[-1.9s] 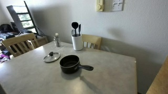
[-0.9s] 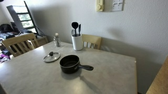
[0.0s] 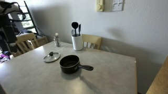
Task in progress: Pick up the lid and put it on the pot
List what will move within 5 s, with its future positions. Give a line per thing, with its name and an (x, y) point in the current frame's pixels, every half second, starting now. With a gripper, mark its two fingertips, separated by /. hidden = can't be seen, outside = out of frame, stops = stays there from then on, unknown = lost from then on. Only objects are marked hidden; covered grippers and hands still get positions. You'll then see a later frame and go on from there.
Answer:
gripper: (15, 51)/(7, 51) (32, 46)/(23, 47) (41, 46)/(32, 47) (42, 45)/(33, 46) (49, 47)/(40, 48) (53, 47)/(44, 48) (53, 49)/(44, 49) (54, 53)/(46, 53) (55, 53)/(48, 53) (55, 53)/(48, 53) (54, 54)/(49, 54)

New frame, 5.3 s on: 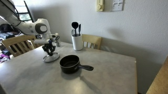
glass lid with black knob: (51, 57) (50, 57) (51, 55) (51, 52) (53, 51) (57, 54) (61, 57) (63, 61) (65, 59) (67, 59) (68, 60)
gripper: (53, 55)/(49, 55) (52, 55)/(49, 55) (51, 51)/(47, 52) (52, 47)/(48, 48) (54, 48)/(50, 49) (57, 50)/(53, 51) (63, 54)/(58, 55) (65, 58)/(60, 58) (67, 56)/(62, 57) (70, 56)/(65, 56) (70, 56)/(66, 57)

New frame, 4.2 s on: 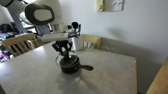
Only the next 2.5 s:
gripper: (68, 55)/(63, 56) (71, 56)/(66, 57) (70, 56)/(66, 57) (72, 57)/(67, 58) (70, 59)/(65, 59) (69, 59)/(64, 59)

